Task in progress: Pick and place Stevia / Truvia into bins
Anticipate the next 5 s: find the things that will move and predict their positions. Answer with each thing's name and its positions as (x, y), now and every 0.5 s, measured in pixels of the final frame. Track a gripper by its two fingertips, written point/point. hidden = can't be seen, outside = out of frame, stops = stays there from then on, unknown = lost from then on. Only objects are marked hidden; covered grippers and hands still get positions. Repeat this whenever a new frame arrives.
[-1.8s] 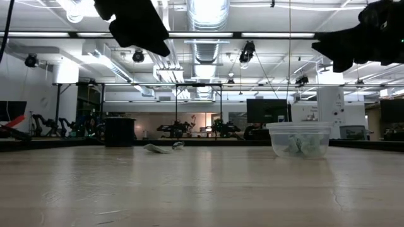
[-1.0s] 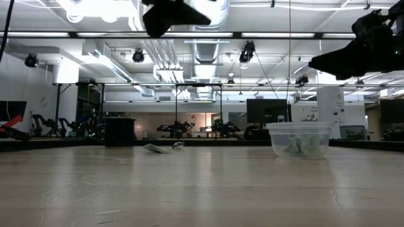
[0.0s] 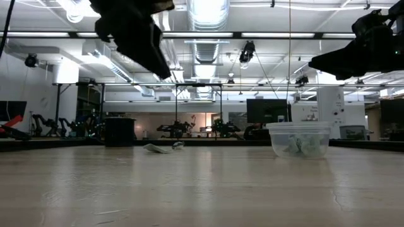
flat white-green sweetener packet: (157, 149) (157, 149) (157, 149) (157, 149) (157, 149) (159, 149) (161, 148) (166, 142) (161, 132) (122, 106) (82, 79)
robot's left gripper: (171, 76)/(169, 78) (152, 103)/(154, 99) (150, 130)/(161, 126) (162, 136)/(173, 133) (153, 134)/(164, 134) (151, 162)/(162, 164) (157, 165)/(163, 166) (165, 158)/(165, 158) (166, 138)/(166, 138) (158, 125)/(158, 125) (122, 86)/(122, 86)

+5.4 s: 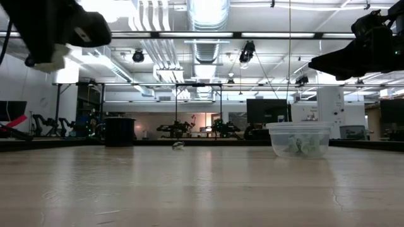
robot's left gripper: (59, 70)/(59, 70) outside outside outside outside outside outside outside outside outside outside

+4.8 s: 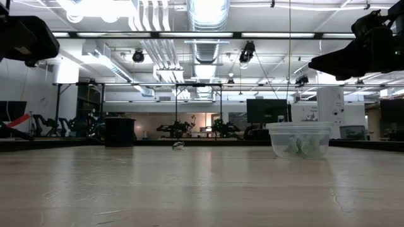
robot's left gripper: outside outside (60, 100)/(33, 83) (87, 93)/(72, 73) (106, 89)/(102, 65) (168, 49)/(173, 3) (192, 65)/(208, 55) (188, 87)/(209, 83) (181, 89)/(204, 89) (176, 117)/(201, 117) (170, 132)/(195, 136)

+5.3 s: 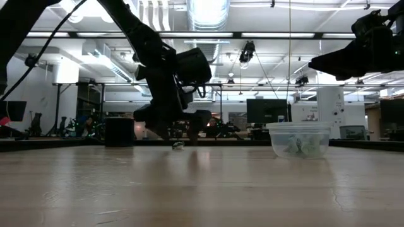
crumpled green-white sweetener packet: (178, 146) (178, 146) (178, 146) (180, 146) (186, 146) (194, 134) (201, 117) (194, 84) (173, 50) (146, 27) (108, 20)
robot's left gripper: (170, 140)/(195, 143) (171, 146)/(195, 150) (171, 146)/(194, 150) (176, 151)/(192, 152) (186, 151)/(186, 151) (190, 148)/(190, 148) (201, 120)/(201, 120) (196, 100)/(196, 100) (178, 43)/(178, 43) (158, 21)/(158, 20) (122, 13)/(122, 12)

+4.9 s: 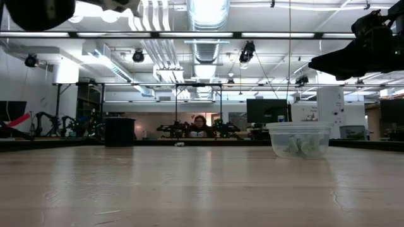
crumpled green-white sweetener packet: (124, 8) (71, 48) hidden hidden hidden hidden hidden hidden hidden hidden hidden
robot's left gripper: (130, 5)/(130, 5) (47, 56)/(47, 56) outside outside outside outside outside outside outside outside outside

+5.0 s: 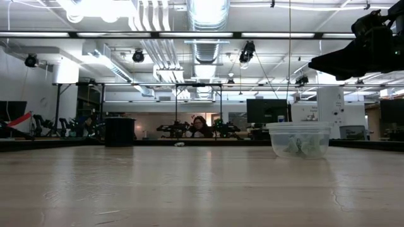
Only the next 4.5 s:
robot's left gripper: outside outside (48, 72)/(67, 74) (122, 77)/(146, 80) (171, 84)/(191, 88) (178, 100)/(195, 106) (179, 111)/(194, 116) (182, 124)/(197, 126) (176, 129)/(190, 130) (171, 135)/(185, 136)

